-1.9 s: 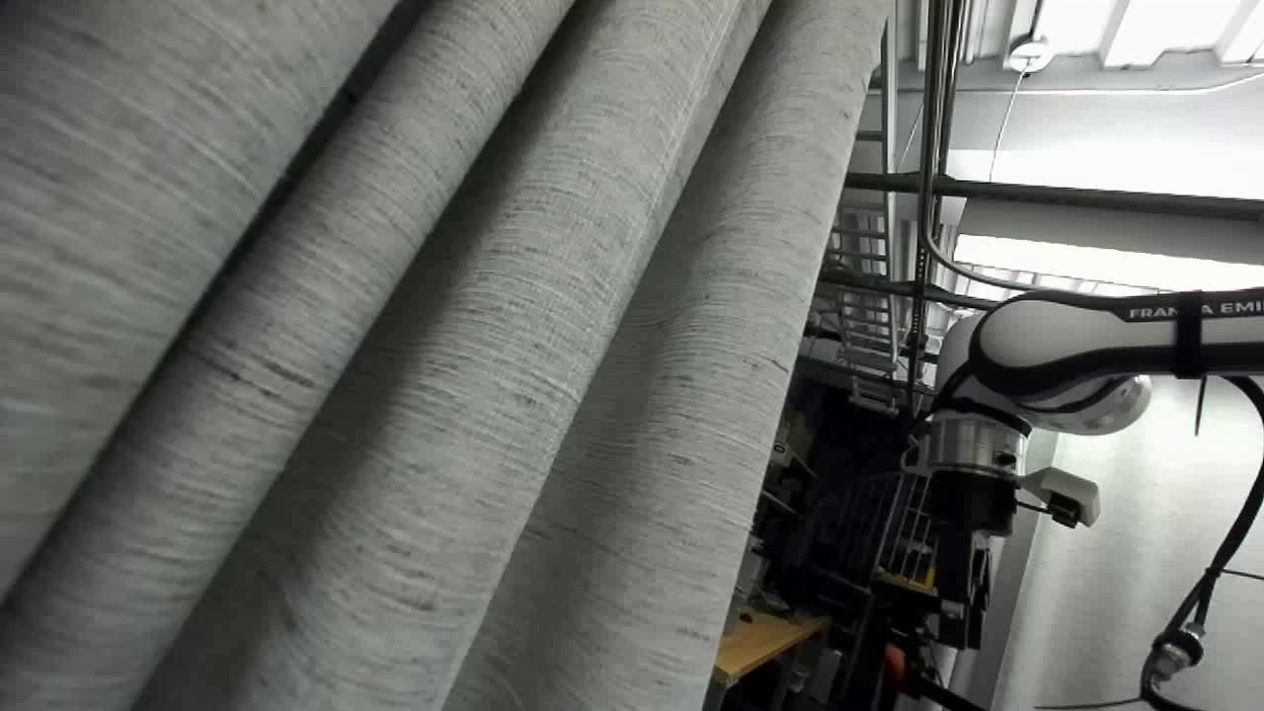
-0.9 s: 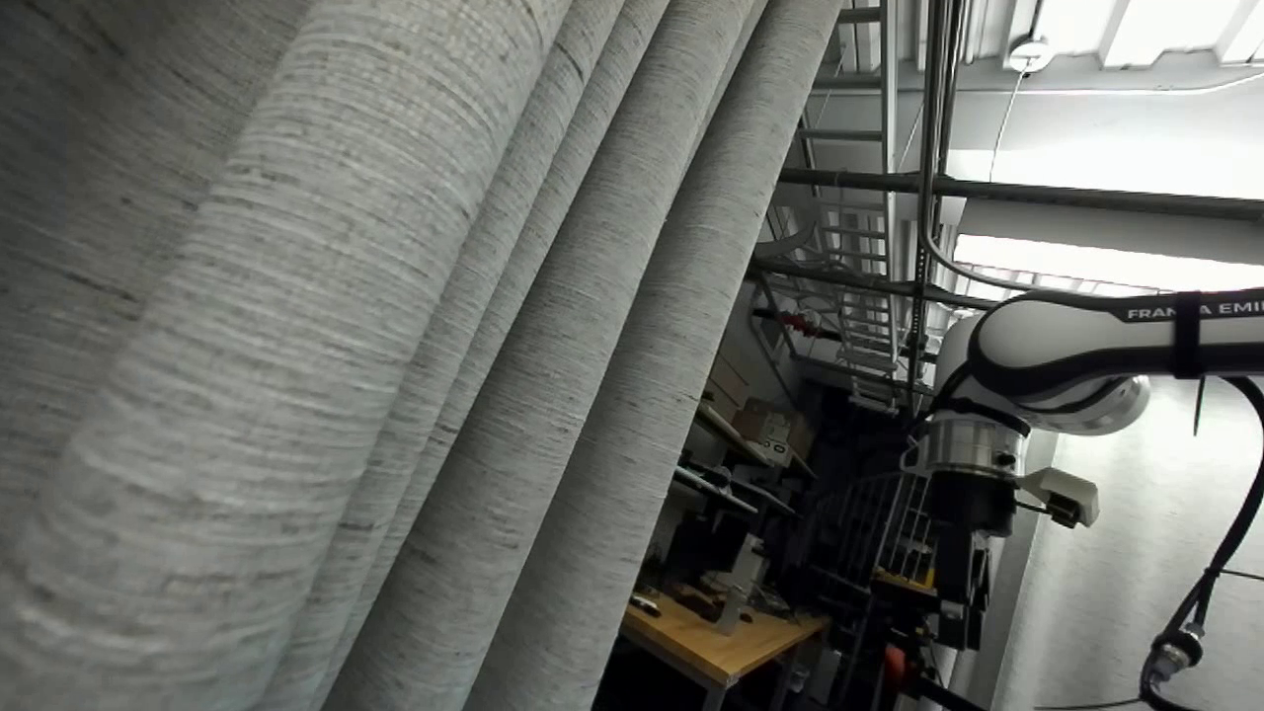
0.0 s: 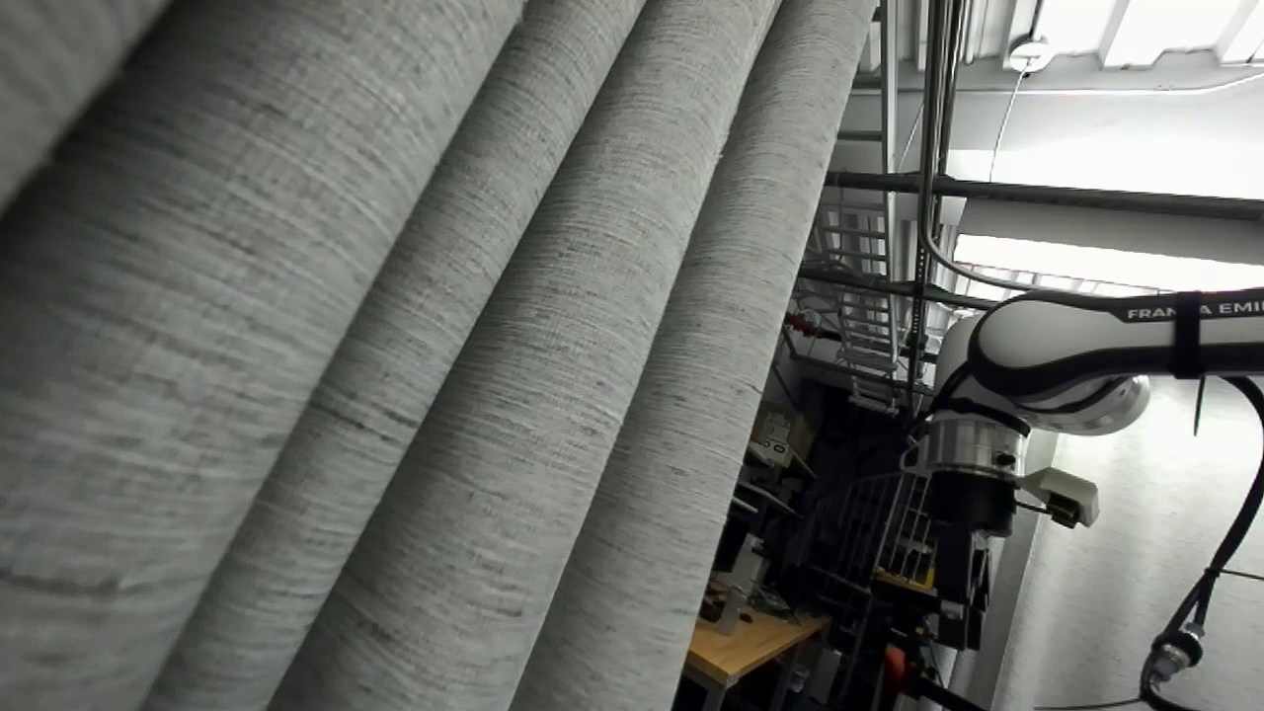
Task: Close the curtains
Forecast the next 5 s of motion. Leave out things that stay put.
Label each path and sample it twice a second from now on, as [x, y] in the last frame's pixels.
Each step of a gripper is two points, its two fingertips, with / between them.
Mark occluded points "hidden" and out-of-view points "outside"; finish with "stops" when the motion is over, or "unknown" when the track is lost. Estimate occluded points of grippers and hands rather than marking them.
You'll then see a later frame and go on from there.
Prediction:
gray curtain: [411, 346] [429, 347] [413, 345] [394, 343] [389, 342] [395, 343] [403, 344] [413, 345] [397, 343] [385, 342] [387, 342]
gripper: [969, 647]/[953, 648] [969, 647]/[953, 648] [969, 647]/[953, 648] [941, 632]/[934, 640] [865, 599]/[879, 621] [756, 577]/[774, 603] [663, 493]/[651, 495] [659, 446]/[637, 444] [663, 411]/[634, 402] [668, 359]/[632, 343] [675, 311]/[635, 288]

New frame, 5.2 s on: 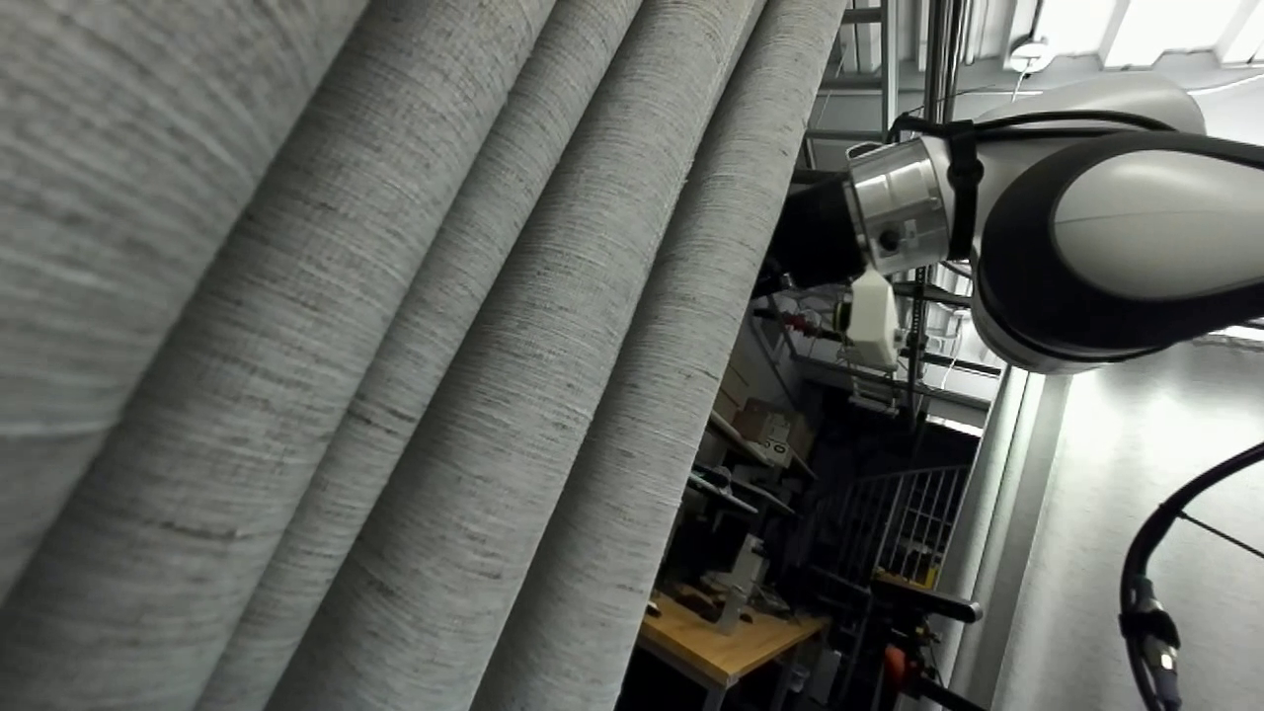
gray curtain: [387, 342] [396, 343] [400, 344] [431, 345] [464, 348] [482, 350] [481, 350] [482, 350] [473, 349] [447, 347] [433, 344]
gripper: [673, 296]/[633, 274] [654, 297]/[637, 290] [694, 321]/[693, 320] [796, 372]/[796, 372] [858, 409]/[858, 408] [891, 431]/[890, 431] [864, 436]/[863, 435] [918, 451]/[917, 450] [851, 442]/[851, 441] [788, 433]/[788, 432] [789, 513]/[774, 495]

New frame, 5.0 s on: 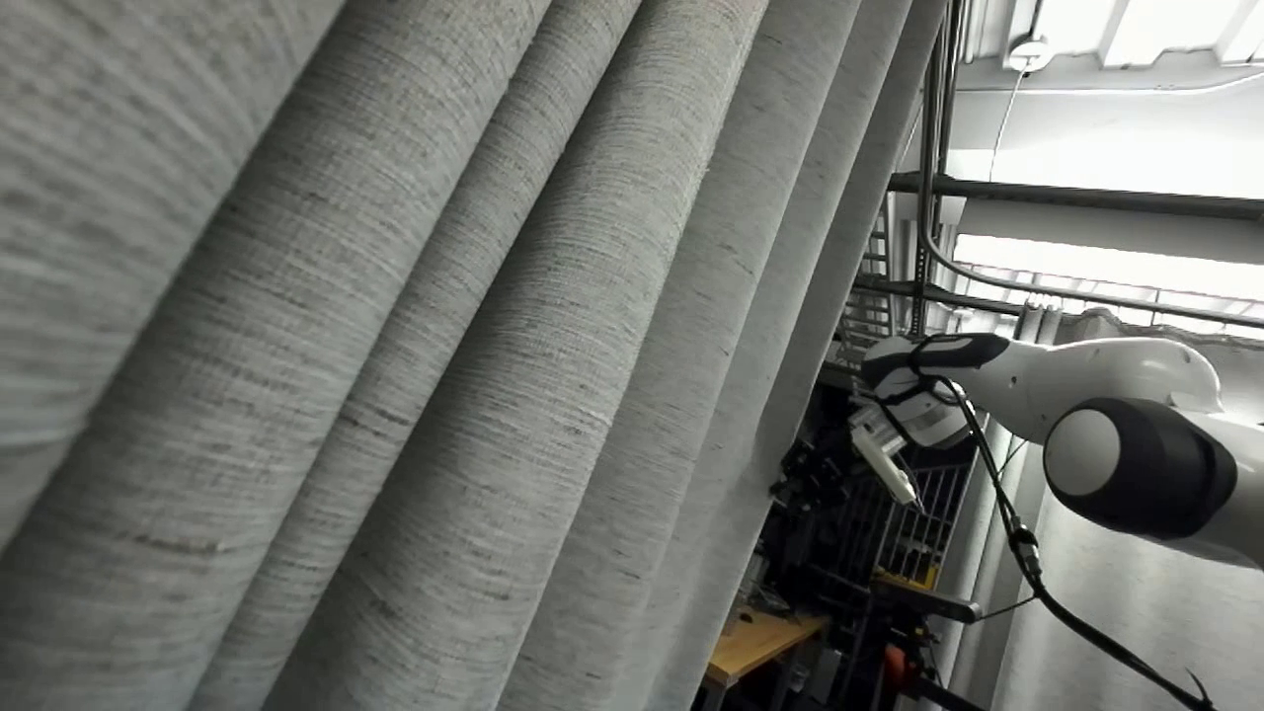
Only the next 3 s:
gripper: [789, 513]/[774, 495] [811, 569]/[778, 541] [813, 541]/[787, 524] [782, 547]/[768, 532] [755, 565]/[753, 558] [755, 571]/[757, 569] [755, 571]/[757, 569]

